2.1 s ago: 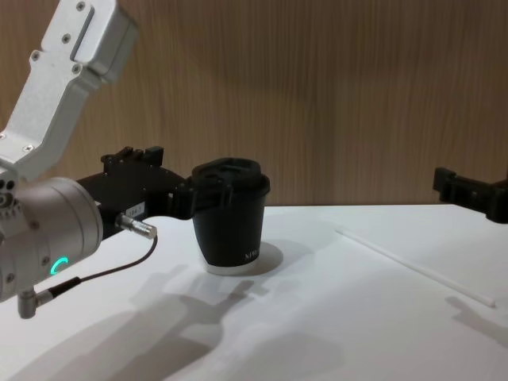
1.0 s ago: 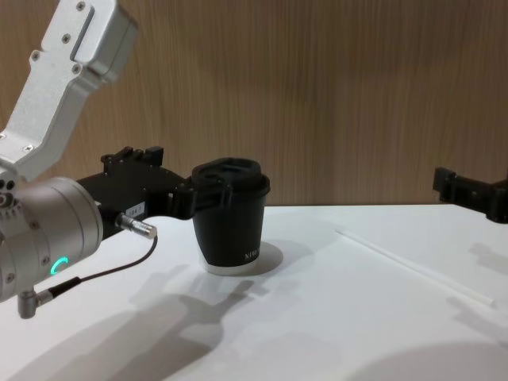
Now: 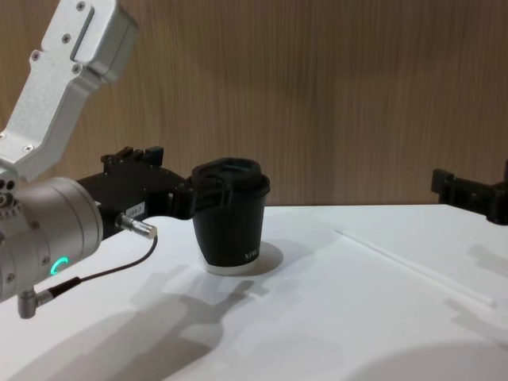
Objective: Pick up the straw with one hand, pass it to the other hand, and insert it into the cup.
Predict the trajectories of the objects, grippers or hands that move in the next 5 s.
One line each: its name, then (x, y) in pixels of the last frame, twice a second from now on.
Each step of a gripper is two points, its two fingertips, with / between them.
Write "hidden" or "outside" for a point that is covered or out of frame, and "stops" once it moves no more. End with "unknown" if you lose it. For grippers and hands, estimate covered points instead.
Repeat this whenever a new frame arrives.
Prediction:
right gripper: (438, 181)/(506, 168) (433, 201)/(498, 186) (427, 221)/(488, 203) (427, 242)/(484, 221) (431, 257)/(485, 235) (432, 271)/(483, 248) (433, 279)/(478, 257) (435, 286)/(472, 267) (440, 287)/(459, 276) (441, 286)/(454, 278) (451, 275)/(460, 270)

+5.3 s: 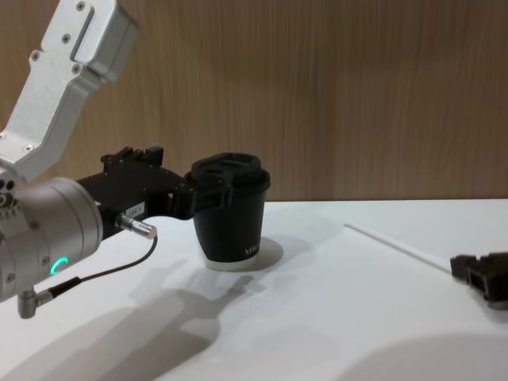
white straw: (421, 256) (420, 175) (417, 104) (403, 48) (387, 24) (372, 22) (369, 22) stops
left gripper: (226, 191)/(157, 154) (226, 191)/(157, 154) (226, 191)/(157, 154) (243, 153)/(173, 128) (257, 98)/(194, 92) (268, 46)/(213, 58) outside outside outside outside outside
right gripper: (456, 268)/(464, 264) (463, 193)/(471, 190) (460, 125)/(468, 122) (433, 65)/(440, 61) (410, 39)/(417, 34) (394, 35)/(400, 30) (391, 36)/(397, 31) stops

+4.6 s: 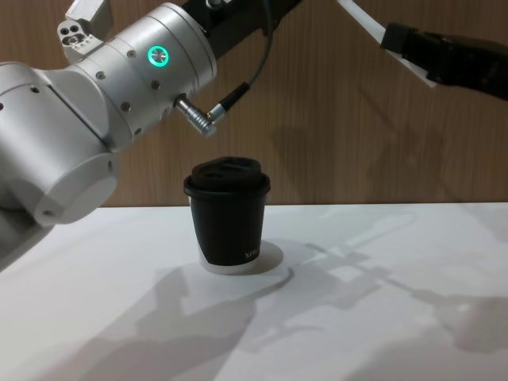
white straw: (367, 22) (367, 21) (347, 32) (309, 39) (252, 38) (220, 42) (210, 57) (199, 72) (197, 85) (201, 89) (206, 111)
left gripper: outside outside outside outside outside outside outside (201, 9)/(190, 9) (205, 24)/(193, 23) (212, 49)/(197, 48) (226, 82)/(200, 82)
right gripper: (387, 37)/(394, 33) (387, 37)/(394, 33) (375, 36)/(400, 33) (364, 35)/(408, 33) (359, 35)/(414, 34) stops

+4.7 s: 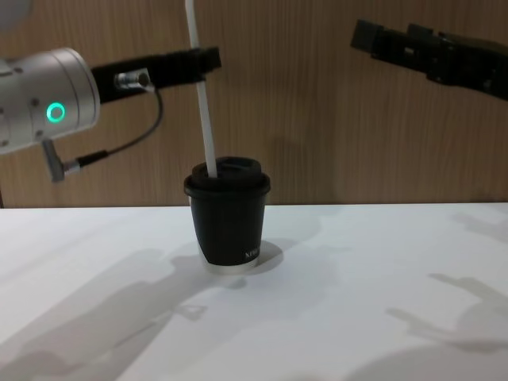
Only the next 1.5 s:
white straw: (202, 91) (209, 124) (206, 142) (203, 145)
left gripper: (214, 59)/(198, 58) (233, 97)/(201, 98) (234, 113)/(186, 116) (225, 113)/(168, 118)

